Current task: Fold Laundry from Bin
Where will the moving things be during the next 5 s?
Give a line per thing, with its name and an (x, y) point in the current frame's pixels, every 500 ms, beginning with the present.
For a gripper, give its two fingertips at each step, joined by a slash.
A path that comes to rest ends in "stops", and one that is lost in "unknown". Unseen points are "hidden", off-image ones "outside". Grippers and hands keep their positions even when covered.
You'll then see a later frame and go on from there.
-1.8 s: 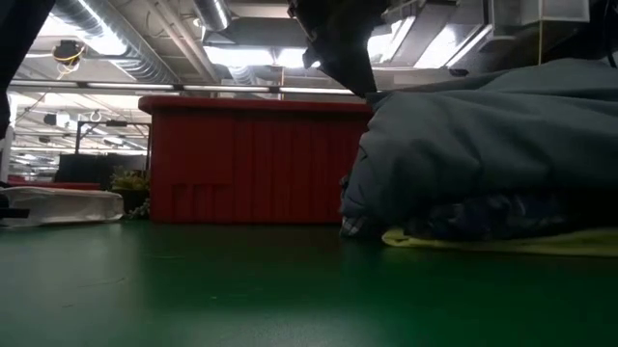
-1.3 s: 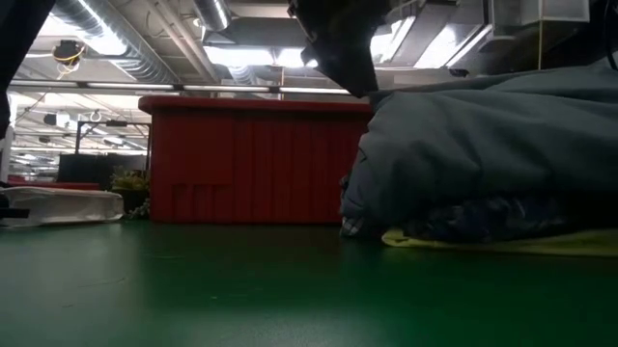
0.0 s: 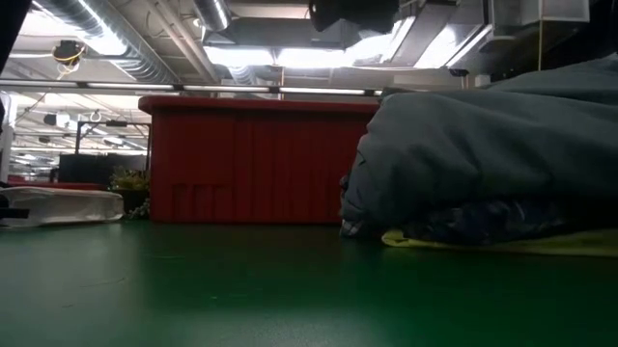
folded grey garment: (502, 144) (502, 143) (502, 143) (506, 144) (511, 146) (512, 151) (512, 153) (511, 152) (510, 151) stops
folded blue plaid garment: (488, 215) (488, 215) (488, 215) (495, 213) (503, 211) (504, 211) (504, 211) (503, 207) (503, 202) stops
folded yellow garment: (512, 241) (512, 241) (512, 241) (517, 240) (524, 240) stops
left gripper: (384, 34)/(396, 21) (388, 42)/(400, 30) (392, 51)/(403, 40) (405, 59)/(418, 47) (411, 77)/(425, 67) (386, 117)/(401, 109) (372, 136)/(387, 129) (373, 152)/(389, 145) (374, 171)/(392, 165) (373, 181)/(393, 175) (370, 176)/(389, 171)
right gripper: outside outside (591, 69)/(610, 71) (576, 78)/(596, 81) (556, 88)/(577, 92) (547, 101)/(567, 105) (548, 107)/(568, 110) (548, 121)/(567, 125) (545, 141)/(564, 143) (542, 152)/(560, 154) (537, 152)/(555, 154)

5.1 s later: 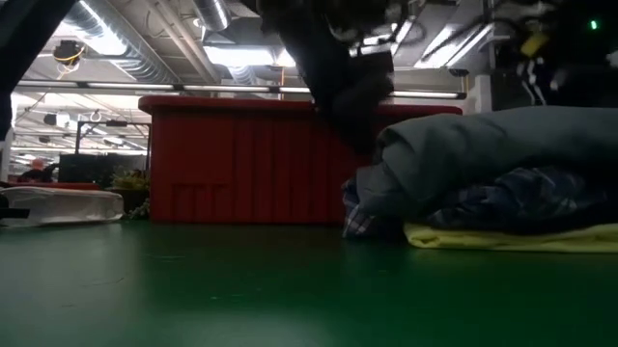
left gripper: (360, 155)/(378, 150) (380, 135)/(394, 128) (383, 153)/(398, 147) (381, 163)/(397, 156) (401, 138)/(414, 131) (403, 144)/(417, 138) (379, 173)/(396, 168) (367, 163)/(383, 158) (385, 115)/(396, 109) (407, 113)/(417, 107) (413, 139)/(424, 132)
right gripper: (533, 137)/(550, 139) (481, 120)/(494, 122) (476, 139)/(489, 141) (478, 149)/(494, 152) (496, 95)/(508, 98) (559, 114)/(574, 117) (586, 162)/(604, 165) (575, 153)/(592, 156) (544, 115)/(558, 118) (515, 115)/(527, 118) (526, 129)/(539, 132)

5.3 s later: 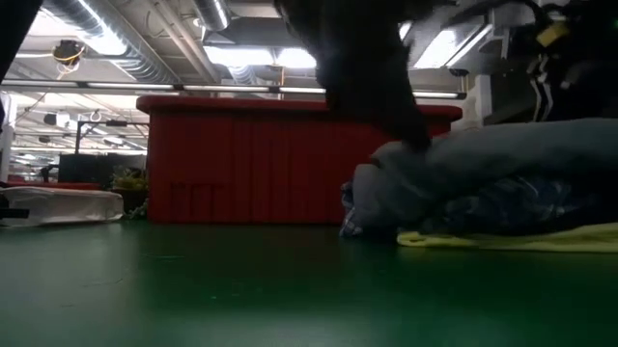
left gripper: (417, 154)/(429, 147) outside outside outside outside (263, 149)/(276, 146) (264, 172)/(277, 168) (264, 194)/(276, 190) (264, 200)/(270, 197) outside outside
right gripper: (532, 138)/(547, 141) (483, 59)/(492, 62) (463, 30)/(469, 35) (429, 42)/(435, 46) (398, 48)/(404, 53) (368, 54)/(374, 59) (358, 61)/(365, 67) (356, 65)/(363, 71) (356, 63)/(364, 70) outside outside

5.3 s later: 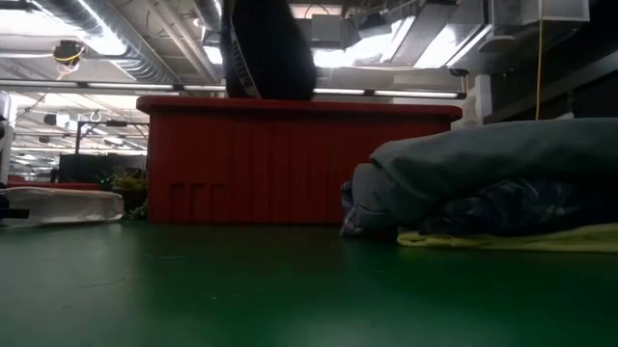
navy Puma boxer briefs: (268, 66) (270, 58) (274, 70) (256, 128) (232, 162) (232, 164) (231, 163) (230, 162) (263, 125) (275, 114) (282, 114)

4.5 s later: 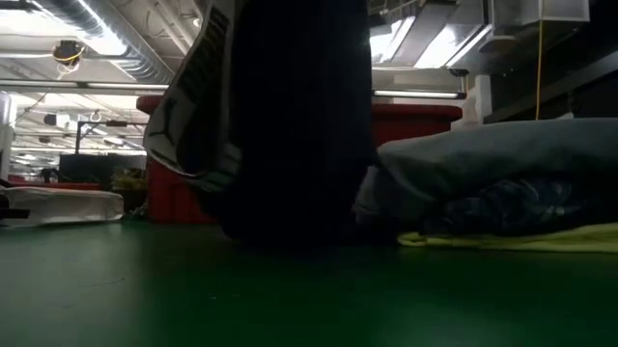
navy Puma boxer briefs: (275, 114) (282, 114) (285, 114) (285, 114) (285, 114) (252, 100) (217, 82) (231, 80) (244, 69) (293, 50) (342, 31)
left gripper: outside outside outside (170, 75)/(201, 60) (195, 155)/(219, 143) (129, 85)/(139, 79) outside outside outside outside outside

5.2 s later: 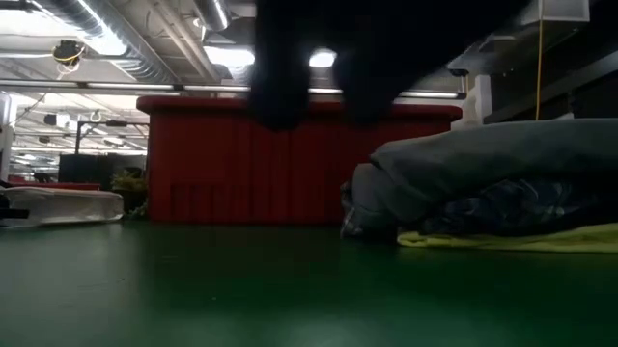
navy Puma boxer briefs: (362, 24) (435, 92) (326, 152) (173, 209) (102, 235) (104, 231) (107, 232) (108, 247) (106, 262) (104, 261) (101, 258)

